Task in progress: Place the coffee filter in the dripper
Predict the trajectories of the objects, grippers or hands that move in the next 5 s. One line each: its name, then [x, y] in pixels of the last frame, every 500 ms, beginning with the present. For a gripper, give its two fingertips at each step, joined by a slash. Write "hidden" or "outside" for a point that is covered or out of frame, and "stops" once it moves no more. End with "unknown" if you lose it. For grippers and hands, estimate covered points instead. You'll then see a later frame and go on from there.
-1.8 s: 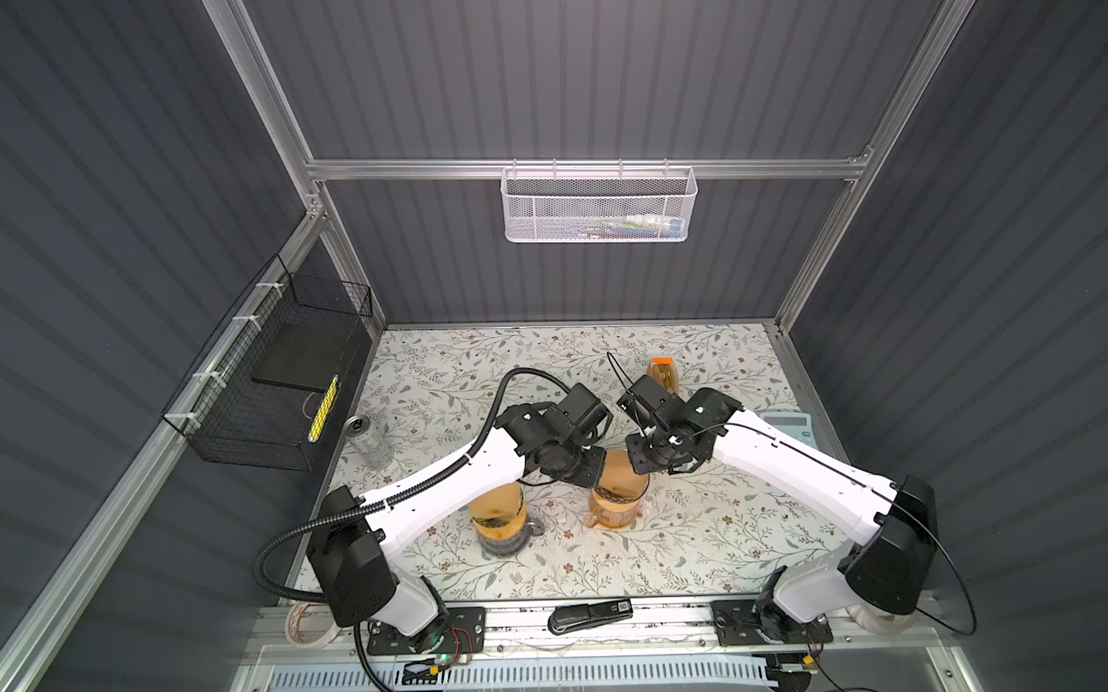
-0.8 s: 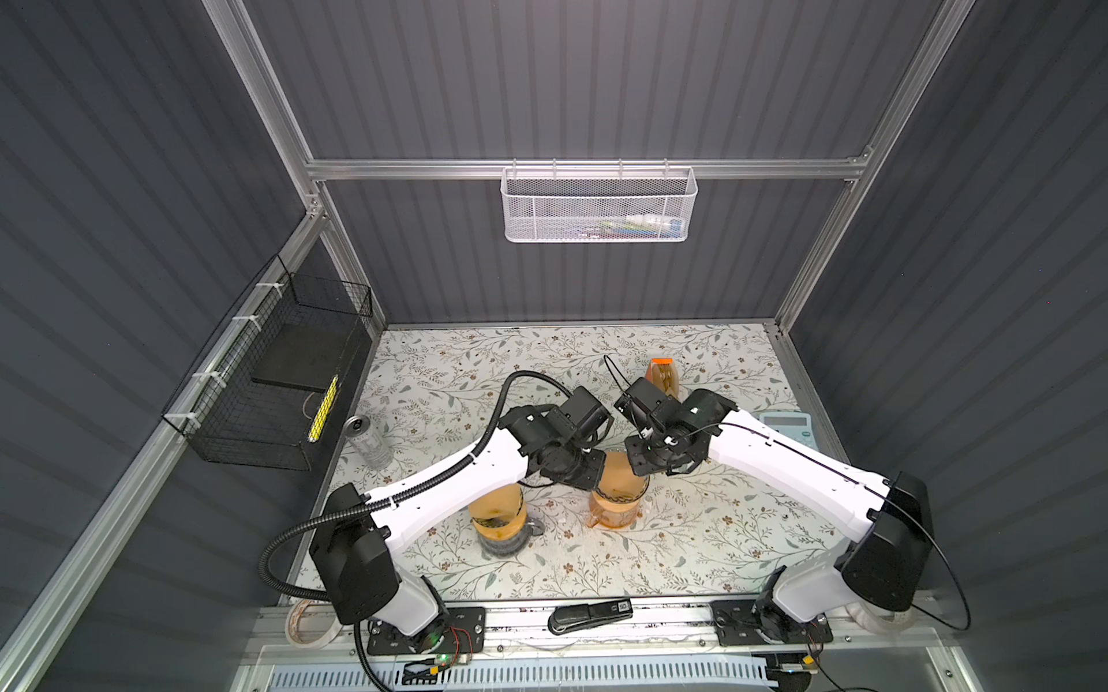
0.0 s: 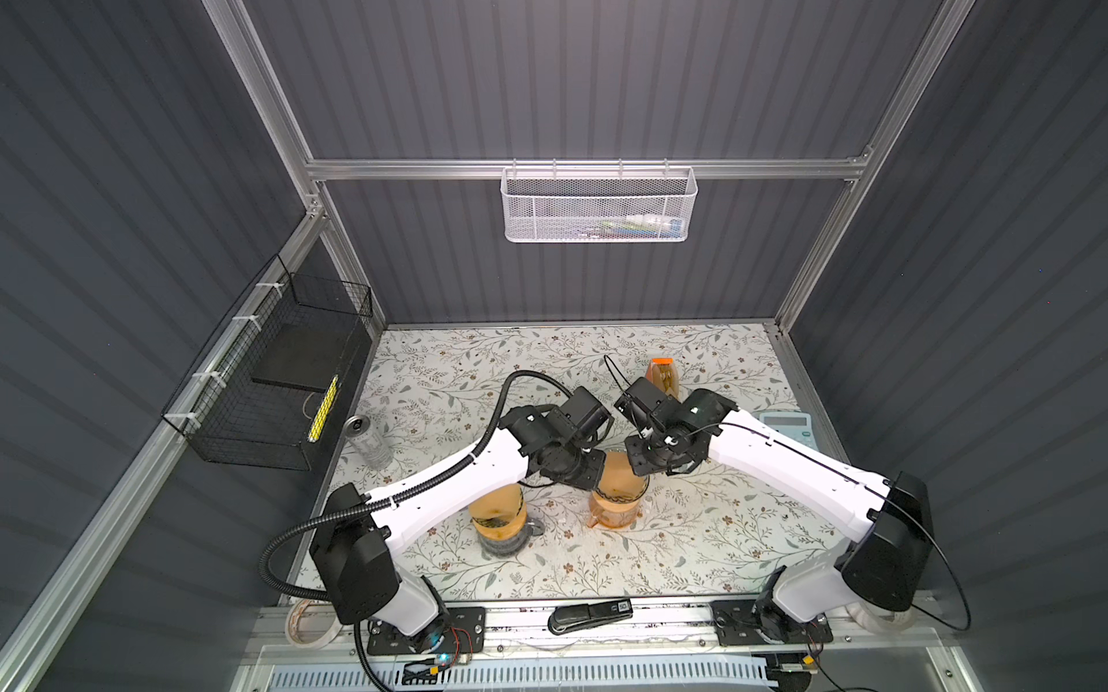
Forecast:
robot's left gripper: [584, 476]/[596, 479] [584, 473]/[597, 477] [585, 467]/[598, 471] [585, 467]/[598, 471] [595, 456]/[606, 458] [602, 459]/[610, 461] [608, 463]/[616, 464] [604, 480]/[609, 481] stops

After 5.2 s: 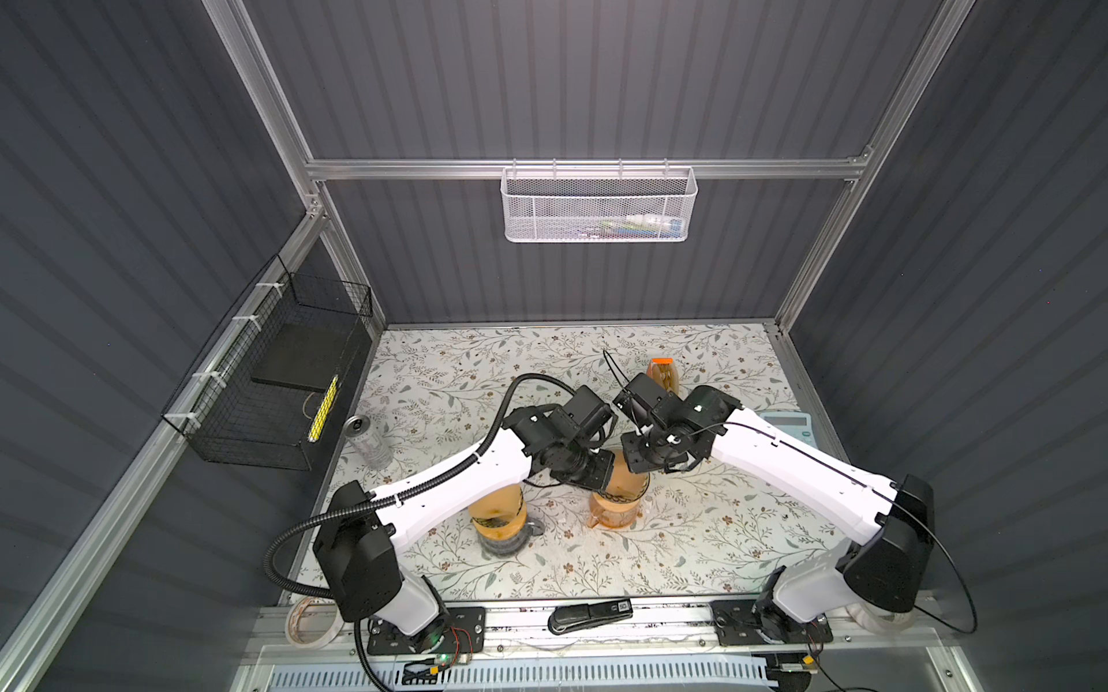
robot's left gripper: [603, 481]/[608, 482] [602, 477]/[608, 478] [603, 466]/[608, 467] [546, 408]/[594, 411] [459, 366]/[509, 361] [431, 395]/[477, 390] [417, 413]/[461, 407] [422, 416]/[464, 411] [425, 429]/[466, 424] [430, 418]/[470, 415] [430, 421]/[470, 417]
robot's right gripper: [631, 461]/[644, 458] [632, 460]/[644, 457] [632, 454]/[646, 452] [641, 418]/[688, 416] [696, 392]/[744, 397] [715, 396]/[761, 403] [721, 401]/[765, 409] stops

